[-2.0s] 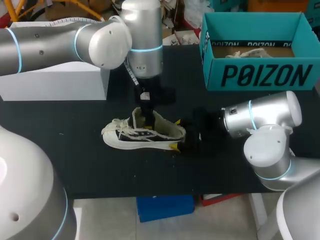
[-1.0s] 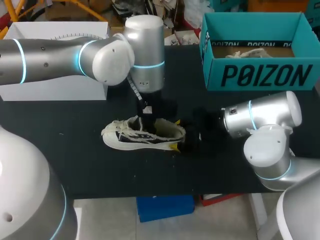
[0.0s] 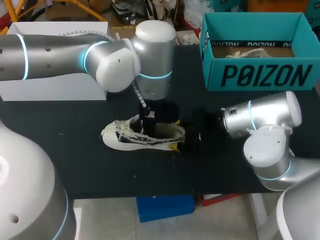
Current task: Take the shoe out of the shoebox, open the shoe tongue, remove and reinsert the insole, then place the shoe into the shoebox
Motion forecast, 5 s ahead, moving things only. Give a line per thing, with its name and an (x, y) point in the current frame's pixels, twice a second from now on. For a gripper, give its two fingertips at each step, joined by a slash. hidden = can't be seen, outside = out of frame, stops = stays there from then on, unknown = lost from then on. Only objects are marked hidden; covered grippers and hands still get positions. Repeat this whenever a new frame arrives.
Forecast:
black and cream canvas shoe: (143, 135) (143, 135) (143, 133) (143, 132) (143, 131) (144, 130) (144, 129) (143, 128) (143, 130) stops
blue and white insole: hidden hidden hidden hidden hidden hidden (148, 129) (149, 127) (151, 127) (154, 129) (156, 130)
robot's left gripper: (151, 139)/(149, 146) (147, 137)/(146, 144) (146, 128)/(145, 137) (147, 126)/(146, 131) (149, 130)/(149, 131) (152, 127)/(152, 127) (153, 126)/(153, 127) (153, 124)/(153, 125) (151, 126)/(151, 127) (158, 124)/(155, 132) (164, 125)/(160, 134)

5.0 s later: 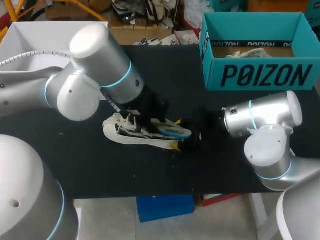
blue and white insole: (156, 130) (158, 129) (160, 127) (161, 119) (162, 104) (162, 95) (163, 92) (165, 82) (168, 72) (171, 62) (173, 58)
robot's left gripper: (164, 125)/(160, 134) (175, 125)/(171, 134) (178, 130)/(177, 131) (175, 123)/(175, 124) (181, 96)/(180, 98) (174, 86)/(173, 88) (173, 85)/(172, 86) (168, 64)/(168, 65) (167, 44)/(167, 46) (168, 29)/(167, 30) (168, 31)/(168, 32)

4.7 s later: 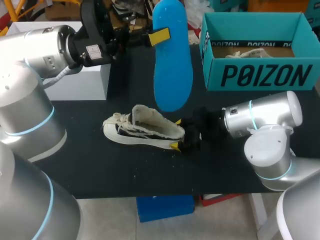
robot's right gripper: (170, 146)/(172, 130) (170, 144)/(172, 125) (167, 139)/(169, 120) (165, 141)/(168, 121) (164, 139)/(167, 120) (163, 140)/(165, 120) (161, 139)/(163, 120) (161, 138)/(163, 118) (162, 139)/(166, 119) (165, 142)/(169, 123) (166, 145)/(171, 126)

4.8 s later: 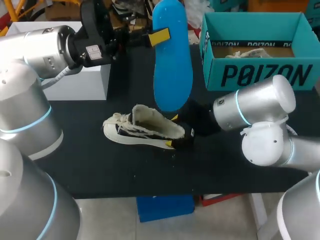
black and cream canvas shoe: (143, 130) (143, 130) (143, 130) (143, 130) (143, 130) (143, 130) (143, 130) (143, 130) (144, 130) (149, 120) (155, 107)
robot's right gripper: (165, 144)/(171, 125) (166, 146)/(171, 127) (167, 147)/(171, 128) (169, 146)/(173, 126) (169, 135)/(172, 115) (162, 132)/(164, 111) (157, 130)/(159, 110) (154, 130)/(157, 116) (156, 124)/(156, 124) (154, 118)/(154, 118) (174, 91)/(174, 90)

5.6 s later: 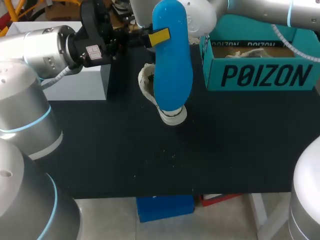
black and cream canvas shoe: (162, 92) (160, 96) (160, 104) (162, 113) (163, 118) stops
robot's right gripper: (175, 93)/(175, 93) (172, 98)/(173, 98) (172, 109)/(172, 109) (172, 119)/(172, 119) (167, 123)/(176, 123) (160, 102)/(185, 108) (168, 93)/(192, 102) (174, 87)/(195, 101) (178, 82)/(193, 100) (183, 78)/(192, 98) (187, 78)/(189, 97)

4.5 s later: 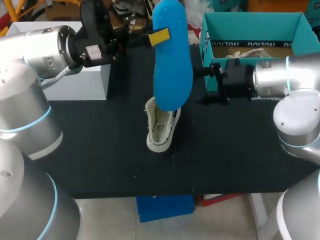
blue and white insole: (173, 58) (172, 58) (171, 58) (162, 84) (154, 110) (145, 137) (140, 138) (143, 133) (149, 135) (150, 132) (158, 118)
robot's left gripper: (168, 31)/(168, 32) (168, 31)/(168, 32) (169, 43)/(169, 45) (166, 51)/(166, 54) (165, 104)/(165, 107) (145, 152)/(145, 154) (139, 160)/(139, 161) (144, 148)/(144, 150) (150, 155)/(149, 156) (150, 156)/(150, 157) (158, 141)/(158, 142)

